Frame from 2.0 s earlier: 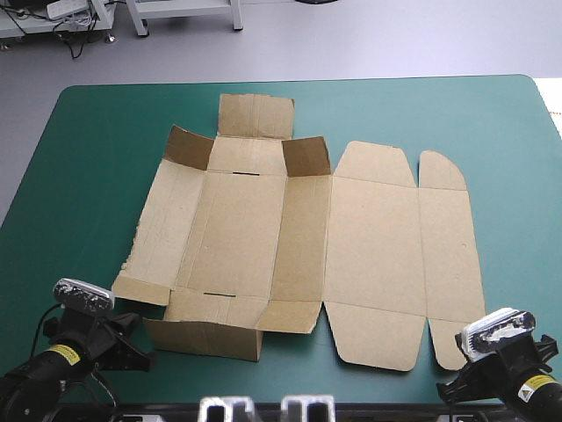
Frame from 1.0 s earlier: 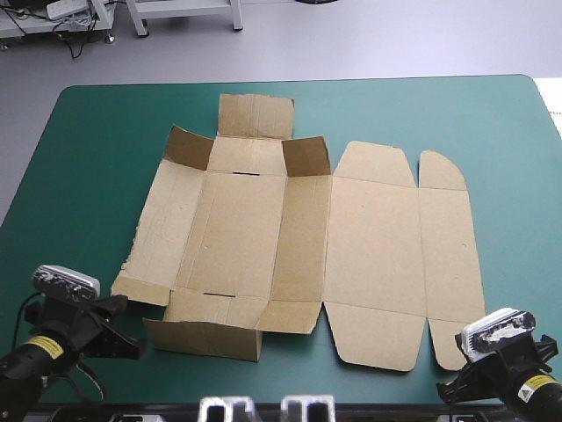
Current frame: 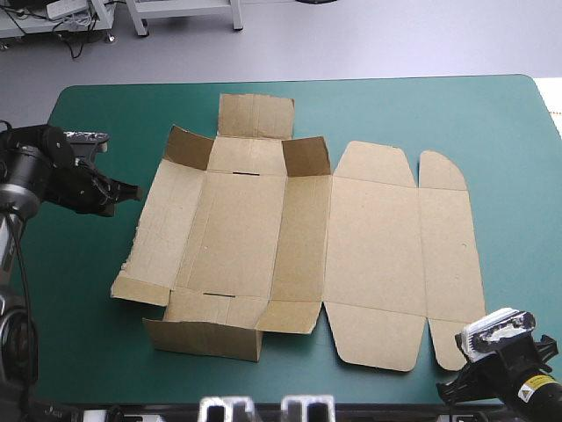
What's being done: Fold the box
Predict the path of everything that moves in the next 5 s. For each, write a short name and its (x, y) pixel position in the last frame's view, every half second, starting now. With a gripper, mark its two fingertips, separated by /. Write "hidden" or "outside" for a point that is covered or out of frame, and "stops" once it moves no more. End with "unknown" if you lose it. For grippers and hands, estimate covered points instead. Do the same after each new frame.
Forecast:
brown cardboard box: (303, 239) (303, 239) (303, 239) (303, 239) (304, 239) (308, 236) (315, 230) (316, 249) (309, 268) (307, 276) (307, 276)
left gripper: (109, 209)/(112, 213) (99, 208)/(100, 214) (118, 224)/(101, 230) (146, 238)/(126, 248) (159, 247)/(147, 254) (169, 239)/(165, 241) (194, 189)/(191, 192) (243, 149)/(243, 153) (273, 151)/(273, 155) (275, 174)/(275, 178) (276, 179)/(276, 184)
right gripper: (457, 339)/(461, 335) (457, 339)/(461, 335) (457, 339)/(461, 335) (457, 339)/(461, 335) (457, 339)/(461, 335) (457, 339)/(461, 335) (457, 339)/(461, 335) (457, 339)/(461, 335) (461, 333)/(465, 328) (468, 275)/(472, 269) (444, 174)/(447, 167)

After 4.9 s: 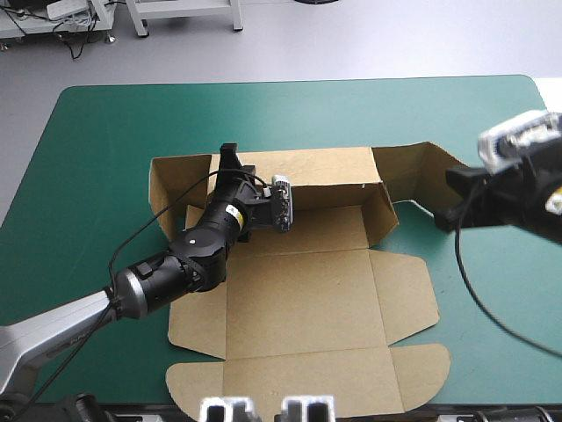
left gripper: (276, 179)/(276, 184) (276, 178)/(276, 183) (276, 177)/(276, 182) (275, 176)/(275, 181) (274, 175)/(274, 179) (272, 173)/(273, 178) (277, 176)/(277, 180) (278, 177)/(278, 181) (278, 176)/(278, 180) (273, 171)/(274, 176) (268, 164)/(271, 177)
right gripper: (447, 178)/(450, 170) (433, 164)/(436, 158) (420, 151)/(421, 146) (409, 144)/(409, 140) (408, 161)/(407, 156) (407, 177)/(406, 172) (385, 212)/(384, 206) (376, 223)/(375, 218) (360, 207)/(368, 203) (361, 197)/(370, 194) (365, 190)/(373, 188)

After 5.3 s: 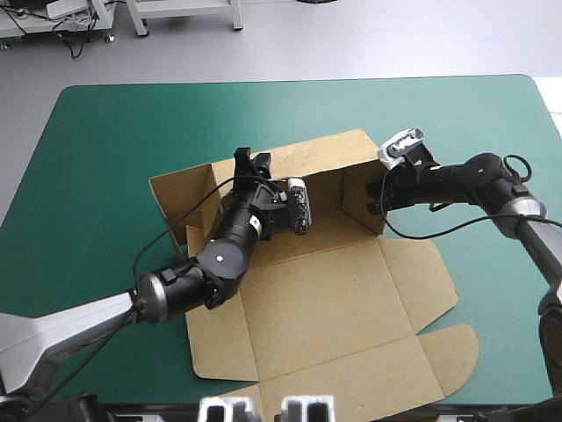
brown cardboard box: (312, 275) (314, 276) (307, 279) (303, 287) (317, 288) (312, 286) (312, 284) (312, 284) (312, 257) (311, 214) (296, 179)
left gripper: (266, 155)/(273, 189) (257, 144)/(272, 166) (122, 115)/(164, 124) (42, 145)/(77, 148) (63, 171)/(88, 175) (79, 185)/(95, 189) (79, 186)/(95, 190) (81, 189)/(94, 193) (77, 178)/(83, 182) (70, 158)/(68, 164) (115, 139)/(115, 144)
right gripper: (366, 189)/(373, 187) (367, 188)/(374, 187) (360, 192)/(368, 191) (374, 206)/(383, 206) (362, 197)/(372, 197) (360, 175)/(380, 178) (376, 161)/(399, 162) (376, 182)/(395, 179) (375, 161)/(390, 158) (383, 113)/(390, 113) (394, 83)/(402, 81)

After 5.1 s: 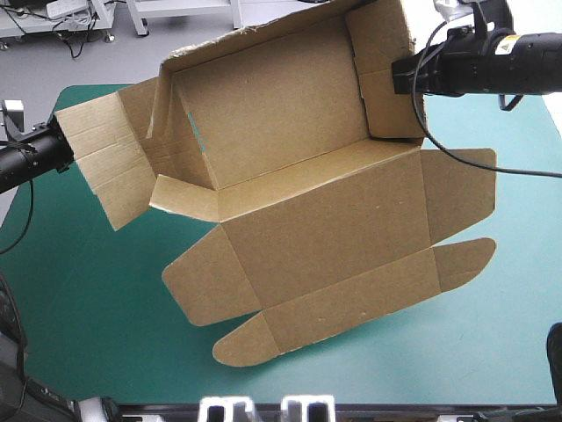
brown cardboard box: (294, 174) (298, 177) (307, 170) (295, 158) (300, 160) (305, 161) (305, 162) (289, 161) (289, 164) (297, 198) (295, 272)
left gripper: (120, 136)/(121, 142) (146, 139)/(147, 145) (181, 131)/(184, 142) (180, 128)/(188, 166) (187, 123)/(191, 145) (193, 117)/(194, 123) (200, 116)/(204, 126) (188, 111)/(197, 120) (190, 106)/(201, 112) (201, 121)/(211, 125) (204, 184)/(212, 186)
right gripper: (395, 79)/(403, 77) (397, 80)/(405, 79) (393, 74)/(401, 72) (387, 61)/(395, 59) (384, 61)/(392, 59) (381, 61)/(389, 59) (377, 63)/(385, 62) (360, 68)/(367, 66) (360, 75)/(368, 74) (376, 114)/(384, 114) (367, 180)/(374, 179)

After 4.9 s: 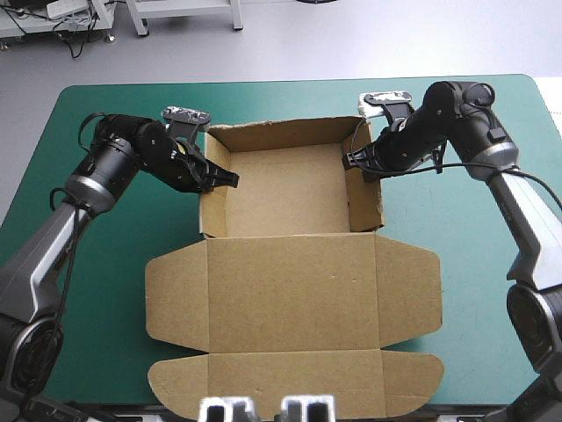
brown cardboard box: (294, 271) (297, 274) (299, 278) (299, 278) (299, 278) (299, 278) (299, 278) (320, 276) (389, 269) (458, 262) (481, 260)
left gripper: (202, 182)/(210, 185) (210, 189)/(217, 191) (217, 196)/(224, 198) (210, 181)/(241, 186) (199, 158)/(231, 164) (178, 205)/(204, 211) (158, 252)/(177, 258) (143, 284)/(157, 290) (143, 283)/(153, 288) (142, 281)/(149, 286) (132, 274)/(137, 277)
right gripper: (367, 178)/(375, 178) (365, 184)/(373, 182) (362, 189)/(371, 187) (357, 181)/(382, 176) (357, 149)/(386, 144) (359, 164)/(381, 160) (362, 180)/(375, 177) (385, 190)/(393, 188) (460, 187)/(465, 186) (534, 185)/(538, 184) outside

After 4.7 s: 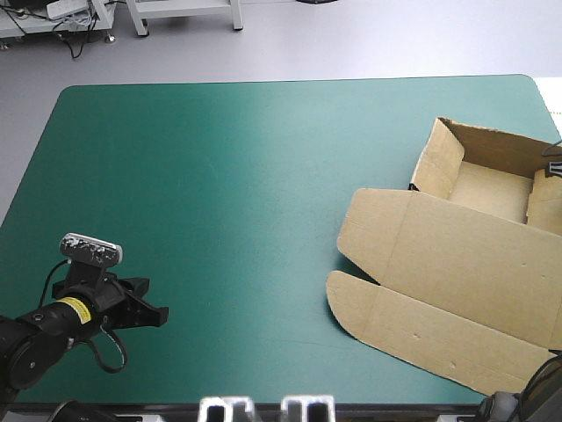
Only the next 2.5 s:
left gripper: (142, 280)/(148, 285) (128, 270)/(132, 274) (138, 297)/(142, 301) (149, 321)/(151, 325) (155, 325)/(157, 329) (157, 326)/(160, 331)
right gripper: (559, 184)/(560, 184) outside outside (481, 268)/(500, 261) (465, 304)/(473, 300) (445, 312)/(449, 308)

